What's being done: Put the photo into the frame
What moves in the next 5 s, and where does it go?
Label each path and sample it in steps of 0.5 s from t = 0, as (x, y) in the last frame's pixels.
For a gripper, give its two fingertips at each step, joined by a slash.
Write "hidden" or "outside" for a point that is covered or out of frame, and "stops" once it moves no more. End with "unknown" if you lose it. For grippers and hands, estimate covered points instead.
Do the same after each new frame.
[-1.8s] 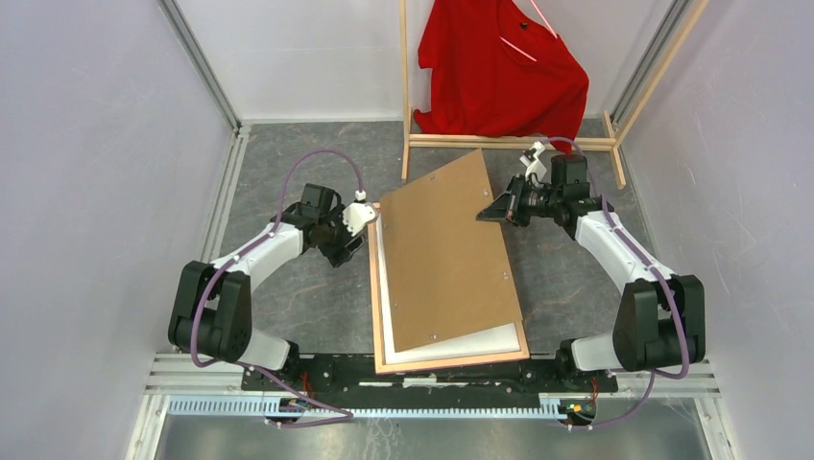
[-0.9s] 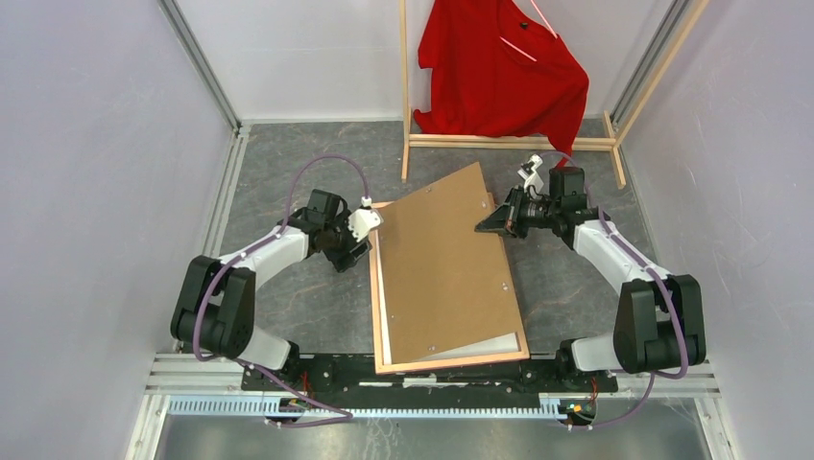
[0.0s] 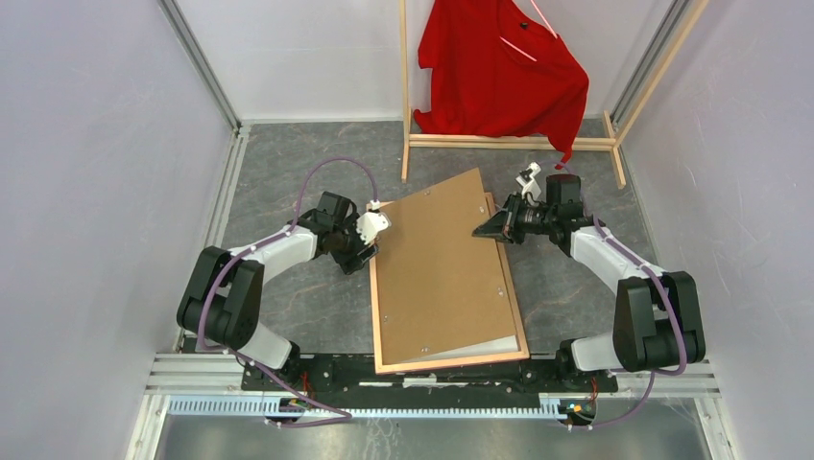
robot's left gripper: (351, 246)/(363, 266) (354, 245)/(366, 265) (353, 246)/(365, 265) (351, 247)/(363, 267) (349, 249)/(362, 268) (357, 255)/(366, 265) (356, 273)/(363, 282) stops
robot's right gripper: (474, 233)/(474, 233) (471, 241)/(484, 248) (462, 248)/(490, 249) (470, 247)/(502, 244) (454, 260)/(469, 257) (407, 281)/(415, 275) (392, 319)/(400, 312) (388, 330)/(395, 322) (382, 329)/(388, 322) (378, 327)/(384, 322) (375, 325)/(380, 320)

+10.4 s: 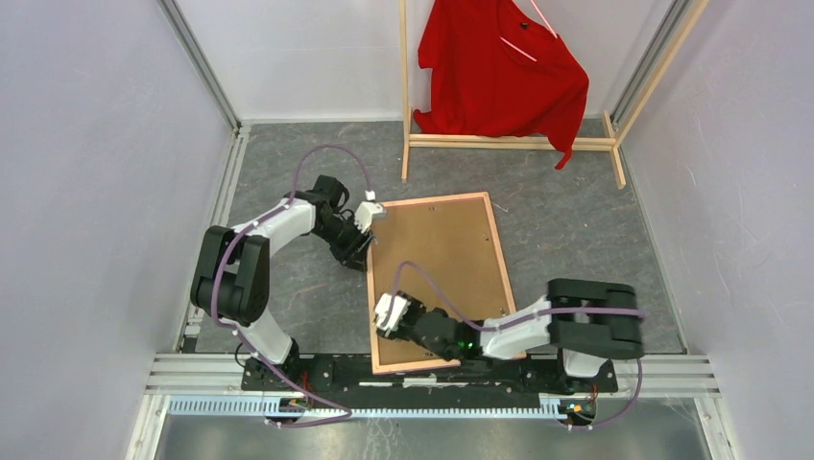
robot's left gripper: (361, 262)/(366, 270) (361, 246)/(367, 252) stops
robot's right gripper: (377, 313)/(386, 295) (392, 258)/(404, 245) (373, 238)/(380, 231) (372, 241)/(379, 235) (377, 235)/(379, 234) (382, 233)/(382, 233) (379, 233)/(379, 233) (378, 237)/(378, 237) (376, 239)/(376, 239) (378, 243)/(378, 243) (383, 234)/(383, 234)

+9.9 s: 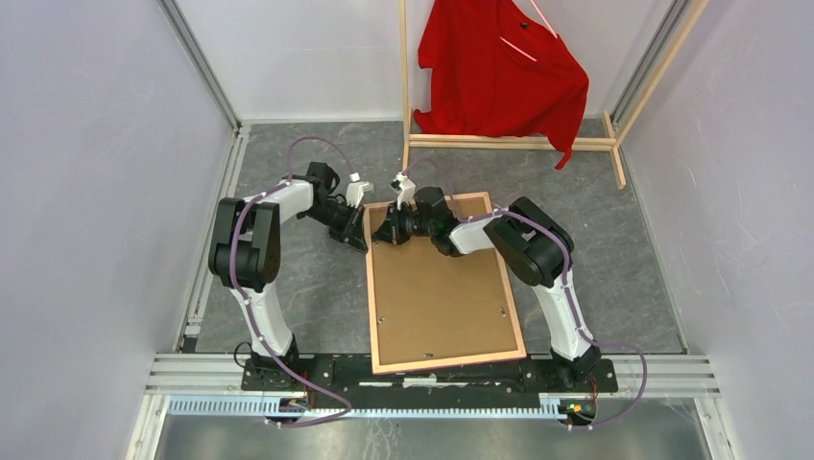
brown backing board: (438, 278) (438, 278) (438, 278) (438, 278) (438, 278) (421, 274) (406, 273) (387, 278) (393, 276) (399, 274) (409, 272)
wooden picture frame: (438, 280) (438, 280) (438, 280) (438, 280) (438, 280) (421, 274) (406, 273) (387, 278) (393, 276) (399, 274) (409, 272)
robot's left gripper: (367, 250)/(368, 251) (367, 250)/(367, 251) (367, 250)/(367, 250) (358, 230)/(365, 235) (348, 247)/(354, 256) (344, 278)/(348, 290) (342, 289)/(344, 303) (301, 193)/(309, 202) (299, 235)/(306, 243) (301, 247)/(307, 255) (324, 270)/(327, 279)
robot's right gripper: (373, 238)/(373, 238) (374, 239)/(374, 239) (374, 238)/(374, 238) (445, 182)/(472, 176) (483, 227)/(512, 230) (419, 197)/(445, 195) (380, 200)/(405, 196) (403, 207)/(430, 200) (474, 286)/(504, 285) (460, 263)/(486, 268) (475, 224)/(502, 226)

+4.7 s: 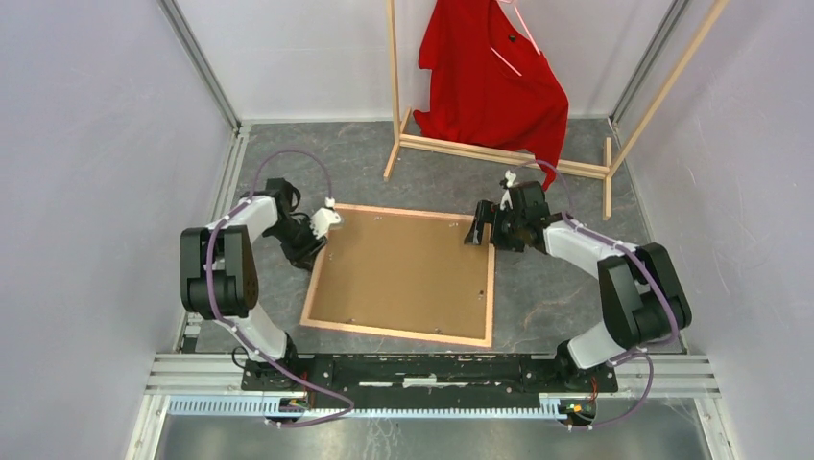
robot's left gripper: (308, 260)/(313, 269) (317, 258)/(321, 267) (324, 260)/(328, 266) stops
robot's right gripper: (465, 241)/(493, 246) (469, 220)/(498, 220) (385, 279)/(404, 270) (347, 275)/(361, 268) (341, 278)/(346, 275) (351, 270)/(351, 270) (349, 267)/(349, 267) (346, 267)/(346, 267) (342, 267)/(342, 267) (340, 265)/(340, 265) (349, 267)/(357, 265)

